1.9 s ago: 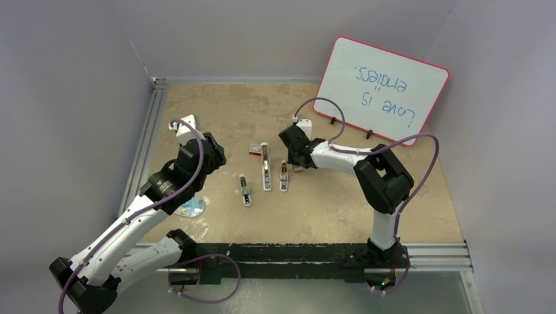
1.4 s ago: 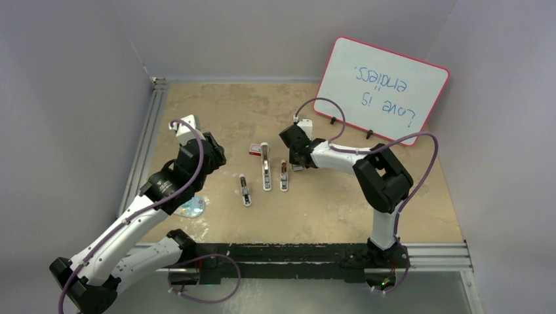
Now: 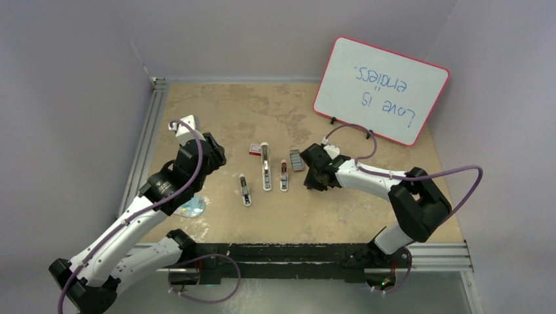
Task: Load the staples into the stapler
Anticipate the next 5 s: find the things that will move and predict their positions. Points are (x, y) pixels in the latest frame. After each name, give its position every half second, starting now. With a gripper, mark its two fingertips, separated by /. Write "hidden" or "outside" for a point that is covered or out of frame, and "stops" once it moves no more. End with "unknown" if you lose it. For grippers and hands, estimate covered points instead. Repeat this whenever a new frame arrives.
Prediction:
robot's right gripper: (308, 184)/(312, 185) (305, 184)/(312, 187) (306, 183)/(311, 185) (309, 185)/(313, 186) (307, 190)/(311, 190) (304, 194)/(307, 195) (296, 191)/(304, 192) (298, 193)/(303, 193) (299, 192)/(302, 193) (298, 192)/(301, 193) (282, 182)/(284, 182)

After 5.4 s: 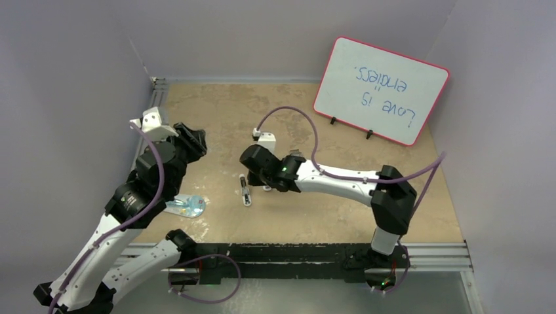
robot's left gripper: (192, 134)/(203, 130) (197, 134)/(209, 131) (199, 136)/(211, 132) (201, 137)/(212, 134) (201, 138)/(213, 135) (201, 139)/(213, 136) (202, 140)/(214, 137) (202, 140)/(214, 137) (196, 158)/(209, 153) (213, 196)/(225, 189) (232, 216)/(241, 211)
robot's right gripper: (250, 177)/(252, 176) (244, 189)/(246, 189) (245, 192)/(247, 191) (243, 190)/(245, 190) (245, 192)/(247, 191) (245, 192)/(247, 192) (245, 194)/(248, 193) (246, 195)/(250, 194) (252, 175)/(258, 175) (234, 171)/(248, 168) (235, 178)/(247, 174)

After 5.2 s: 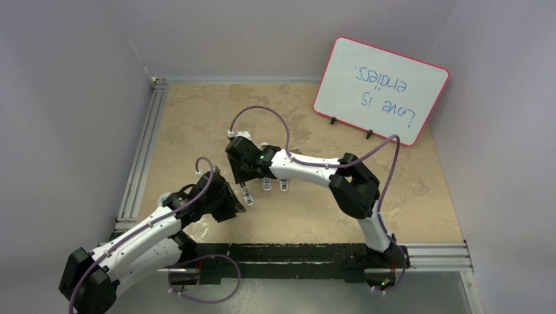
robot's left gripper: (236, 214)/(244, 209) (236, 204)/(241, 201) (243, 200)/(245, 198) (244, 199)/(246, 198) (246, 199)/(247, 198) (247, 200)/(249, 198) (248, 200)/(249, 198) (246, 199)/(248, 197) (239, 197)/(241, 195) stops
robot's right gripper: (237, 178)/(246, 175) (241, 174)/(247, 172) (241, 172)/(247, 170) (241, 172)/(247, 170) (243, 174)/(249, 172) (244, 181)/(249, 180) (246, 188)/(252, 186) (247, 193)/(260, 189) (247, 190)/(254, 188) (248, 194)/(253, 193) (242, 184)/(255, 180)

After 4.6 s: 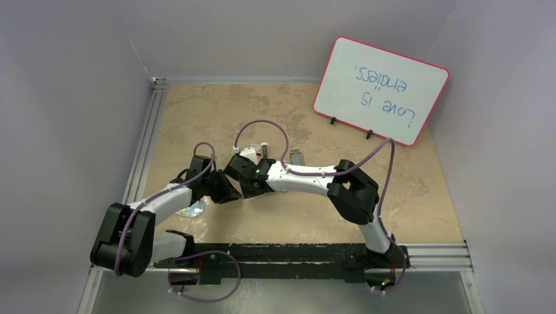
robot's left gripper: (238, 196)/(240, 195) (236, 195)/(239, 193) (234, 184)/(244, 177) (242, 177)/(248, 173) (252, 173)/(256, 170) (258, 175)/(261, 172) (262, 175)/(264, 173) (262, 175)/(264, 173) (262, 175)/(264, 174) (262, 175)/(264, 174) (254, 177)/(258, 175)
robot's right gripper: (248, 194)/(253, 193) (244, 173)/(258, 170) (254, 141)/(273, 140) (260, 146)/(268, 145) (261, 141)/(268, 140) (260, 141)/(267, 140) (261, 143)/(268, 142) (262, 156)/(269, 155) (263, 173)/(270, 172) (264, 177)/(271, 176) (260, 178)/(271, 176)

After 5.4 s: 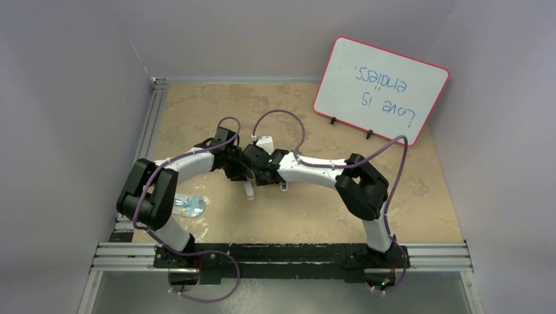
robot's left gripper: (247, 178)/(252, 176) (245, 176)/(250, 174) (248, 170)/(255, 167) (267, 169)/(271, 168) (271, 176)/(275, 174) (281, 186)/(284, 185) (284, 188)/(286, 188) stops
robot's right gripper: (263, 180)/(270, 178) (263, 179)/(271, 177) (269, 147)/(284, 146) (278, 159)/(290, 158) (284, 165)/(290, 164) (286, 165)/(292, 164) (288, 166)/(293, 166) (288, 168)/(293, 168) (288, 172)/(293, 172) stops

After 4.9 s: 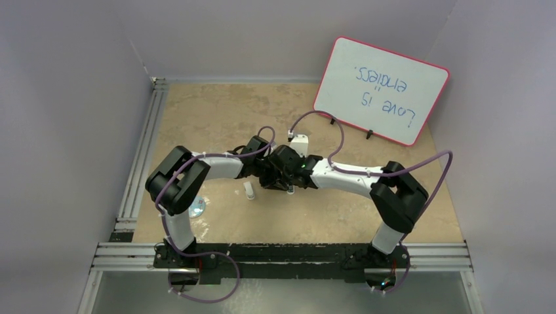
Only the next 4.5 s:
robot's left gripper: (286, 188)/(287, 188) (286, 188)/(287, 188) (286, 189)/(287, 188) (285, 189)/(287, 188) (283, 187)/(285, 187) (281, 186)/(283, 185) (280, 186)/(282, 185) (279, 185)/(281, 185) (279, 181)/(281, 181) (255, 147)/(270, 147)
robot's right gripper: (287, 175)/(292, 176) (287, 177)/(292, 177) (287, 184)/(292, 184) (287, 185)/(296, 186) (285, 189)/(296, 190) (286, 188)/(296, 189) (289, 187)/(294, 188) (288, 188)/(293, 189) (286, 164)/(300, 166) (310, 138)/(332, 145)

